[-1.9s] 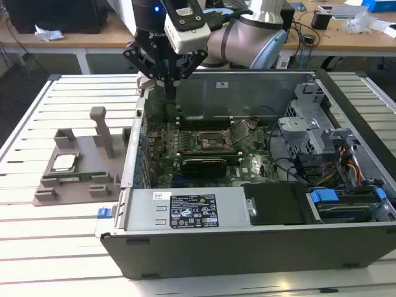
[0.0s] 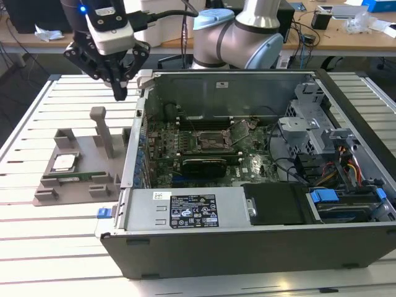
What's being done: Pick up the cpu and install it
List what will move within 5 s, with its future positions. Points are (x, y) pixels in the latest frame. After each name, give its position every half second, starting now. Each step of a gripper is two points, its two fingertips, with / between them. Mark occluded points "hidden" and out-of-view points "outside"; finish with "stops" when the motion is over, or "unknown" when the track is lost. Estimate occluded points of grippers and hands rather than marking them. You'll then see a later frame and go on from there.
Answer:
black two-finger robot gripper: (119, 100)/(123, 100) (107, 100)/(112, 100) (96, 101)/(100, 100) (86, 101)/(91, 100) (79, 101)/(83, 100) (72, 101)/(76, 101) (64, 101)/(69, 101) (57, 101)/(62, 101) (49, 101)/(53, 101) (39, 101)/(43, 101) (31, 102)/(35, 101)

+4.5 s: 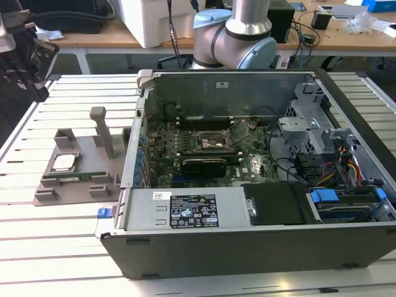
black two-finger robot gripper: (39, 101)/(43, 101) (31, 102)/(35, 101) (23, 102)/(27, 102) (15, 102)/(19, 102) (8, 103)/(12, 102) outside outside outside outside outside (0, 99)/(15, 97)

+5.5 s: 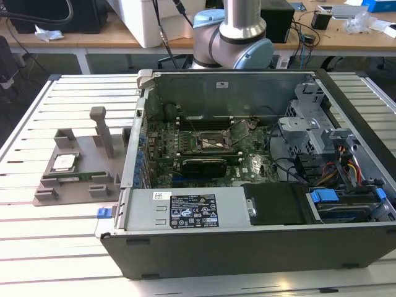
black two-finger robot gripper: (0, 98)/(16, 97) (0, 99)/(24, 97) (0, 102)/(29, 100) (0, 106)/(33, 105) (1, 109)/(35, 107) (1, 112)/(37, 110) (2, 114)/(39, 112) (4, 116)/(40, 114) (6, 118)/(42, 116) (8, 120)/(44, 118) (10, 122)/(45, 120)

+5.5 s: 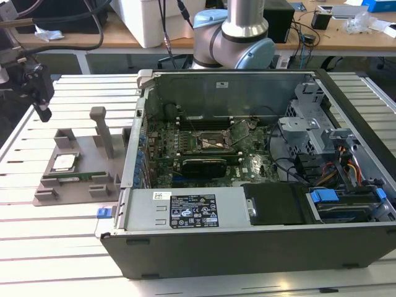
black two-finger robot gripper: (12, 123)/(46, 121) (14, 125)/(48, 124) (16, 127)/(50, 126) (18, 130)/(51, 129) (20, 132)/(52, 130) (21, 134)/(53, 132) (22, 135)/(54, 134) (24, 138)/(56, 137) (26, 140)/(58, 139) (27, 142)/(59, 141) (28, 143)/(59, 142)

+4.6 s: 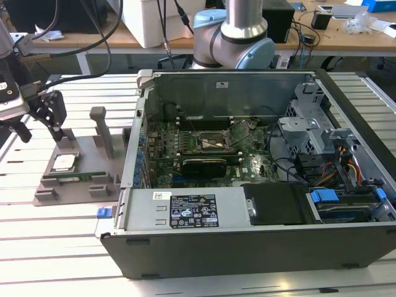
black two-finger robot gripper: (27, 142)/(59, 141) (28, 143)/(59, 142) (29, 145)/(60, 144) (31, 147)/(61, 145) (32, 148)/(62, 147) (33, 150)/(63, 148) (34, 151)/(64, 150) (35, 153)/(65, 151) (36, 154)/(65, 153) (37, 156)/(66, 155) (39, 158)/(67, 156)

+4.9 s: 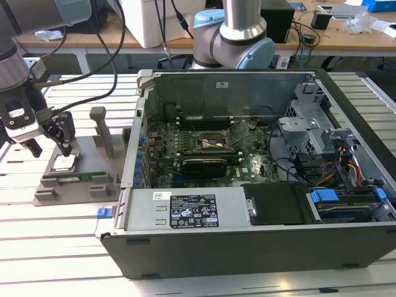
black two-finger robot gripper: (38, 157)/(67, 156) (40, 159)/(68, 158) (42, 161)/(69, 160) (44, 163)/(71, 162) (47, 166)/(74, 164) (50, 166)/(76, 165) stops

